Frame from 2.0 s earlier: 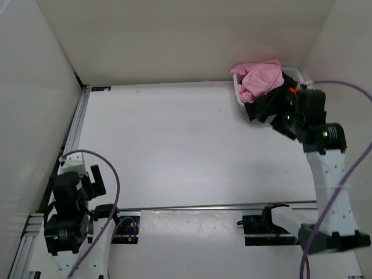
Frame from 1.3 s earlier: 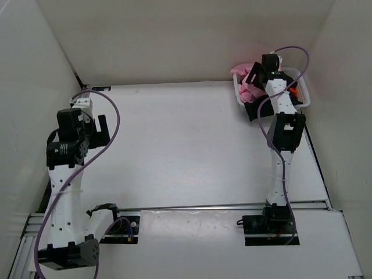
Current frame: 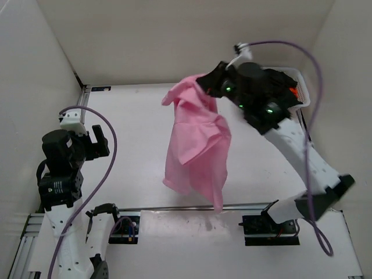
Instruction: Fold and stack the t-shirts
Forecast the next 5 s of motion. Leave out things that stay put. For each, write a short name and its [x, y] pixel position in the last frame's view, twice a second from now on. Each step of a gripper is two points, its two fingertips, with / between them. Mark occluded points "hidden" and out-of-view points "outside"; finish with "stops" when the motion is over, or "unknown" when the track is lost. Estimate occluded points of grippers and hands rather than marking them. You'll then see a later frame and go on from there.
pink t-shirt: [196, 142] [188, 161] [188, 161] [181, 159] [156, 152] [158, 149] [160, 151] [164, 153] [166, 157] [165, 160] [164, 160]
robot's left gripper: [81, 142]/[106, 139] [101, 139]/[122, 137] [148, 166]/[164, 177] [157, 169]/[158, 169] [116, 126]/[136, 128] [106, 176]/[126, 177] [122, 184]/[123, 184] [121, 177]/[122, 177] [125, 186]/[126, 186] [123, 190]/[124, 190] [123, 190]/[124, 190]
robot's right gripper: [199, 78]/[200, 79] [199, 115]/[218, 118] [207, 156]/[223, 156] [210, 175]/[210, 175] [175, 172]/[187, 165] [169, 119]/[184, 120] [184, 137]/[184, 137] [232, 130]/[234, 130] [168, 117]/[184, 116] [174, 136]/[175, 136] [163, 129]/[172, 130]

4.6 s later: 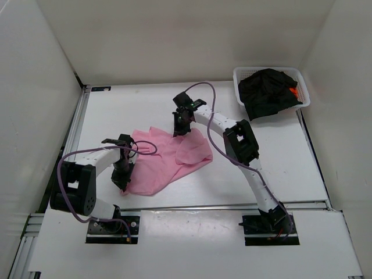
pink t-shirt: [164, 160] [164, 160] [165, 160] [165, 159] [164, 159] [159, 137] [158, 116] [168, 142] [171, 152] [169, 135] [169, 105]
robot's left gripper: [123, 190]/[124, 190] [123, 190]/[124, 190] [123, 190]/[124, 190] [123, 190]/[124, 190] [123, 189]/[124, 190] [121, 163]/[122, 163] [119, 165]/[120, 165] [121, 179]/[122, 179] [119, 178]/[120, 178] [121, 166]/[122, 166] [107, 74]/[108, 74]
robot's right gripper: [174, 136]/[175, 136] [163, 131]/[172, 131] [174, 136]/[175, 136] [172, 134]/[184, 132] [171, 137]/[174, 137] [168, 106]/[168, 106] [198, 141]/[208, 138] [221, 169]/[233, 171] [220, 187]/[232, 187] [211, 164]/[211, 164] [227, 69]/[227, 69]

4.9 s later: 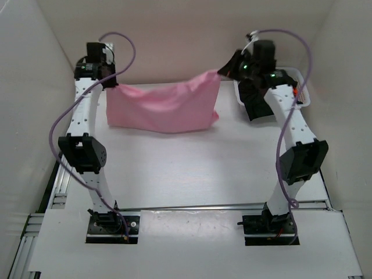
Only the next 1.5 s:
pink t-shirt: [166, 106] [177, 108] [175, 146] [174, 145]
robot's left gripper: [113, 87]/[114, 87] [117, 112]/[118, 112] [115, 182]/[116, 182] [107, 180]/[113, 181]
robot's right gripper: [219, 71]/[219, 71] [218, 131]/[218, 131] [222, 188]/[222, 188] [220, 169]/[220, 169]

